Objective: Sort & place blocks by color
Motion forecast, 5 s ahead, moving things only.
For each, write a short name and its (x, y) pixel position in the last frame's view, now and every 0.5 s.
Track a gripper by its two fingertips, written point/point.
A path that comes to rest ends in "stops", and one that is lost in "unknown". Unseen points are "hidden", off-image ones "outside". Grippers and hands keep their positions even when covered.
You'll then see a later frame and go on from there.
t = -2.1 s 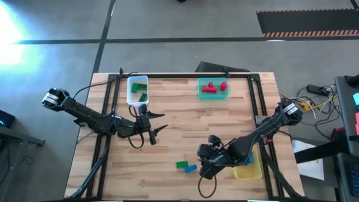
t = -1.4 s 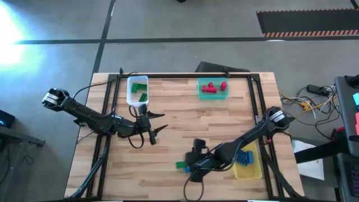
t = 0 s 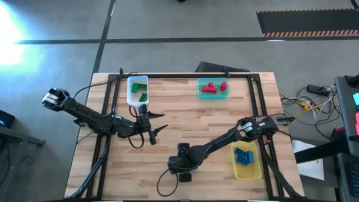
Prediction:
green block: hidden hidden (178, 148) (178, 137) (176, 130) (175, 132) (175, 132) (169, 118) (158, 102) hidden hidden
robot's left gripper: (165, 115)/(167, 124) (165, 115)/(167, 124) (165, 115)/(167, 124) (168, 125)/(168, 135) (172, 127)/(172, 137) (179, 128)/(180, 138) (181, 130)/(181, 136) (175, 116)/(177, 120) (146, 92)/(150, 94) (136, 92)/(141, 94) (138, 91)/(144, 94)
robot's right gripper: (181, 166)/(181, 161) (178, 160)/(178, 155) (178, 150)/(178, 145) (176, 140)/(176, 135) (174, 133)/(175, 128) (173, 134)/(174, 129) (173, 136)/(174, 128) (176, 128)/(179, 117) (184, 118)/(188, 108) stops

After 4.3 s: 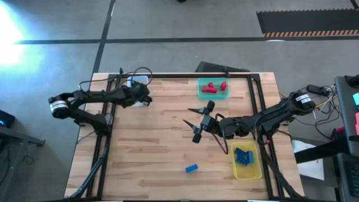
blue block: (191, 168) (191, 168) (191, 168) (191, 168) (191, 168) (191, 168) hidden hidden hidden (245, 149) hidden
robot's left gripper: (138, 92)/(141, 94) (135, 91)/(141, 94) (144, 94)/(150, 98) (159, 106)/(162, 113) (160, 108)/(164, 115) (160, 108)/(164, 115) (160, 108)/(164, 115) (161, 109)/(164, 116) (161, 110)/(164, 117) (161, 110)/(164, 117) (161, 130)/(160, 138)
robot's right gripper: (184, 119)/(188, 109) (184, 119)/(188, 110) (185, 122)/(189, 113) (189, 152)/(188, 143) (191, 170)/(190, 161) (196, 172)/(194, 163) (196, 169)/(195, 166) (220, 149)/(220, 146) (246, 150)/(247, 147) (249, 150)/(250, 145) (208, 148)/(208, 143)

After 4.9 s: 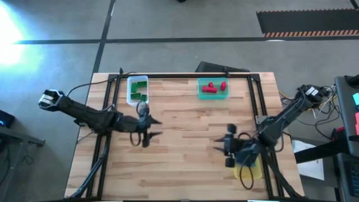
robot's left gripper: (162, 123)/(163, 131) (151, 134)/(150, 138) (145, 121)/(145, 121) (143, 121)/(143, 121) stops
robot's right gripper: (216, 147)/(216, 142) (199, 132)/(199, 131) (203, 122)/(203, 121) (213, 117)/(213, 116) (221, 116)/(221, 115) (226, 114)/(226, 113) stops

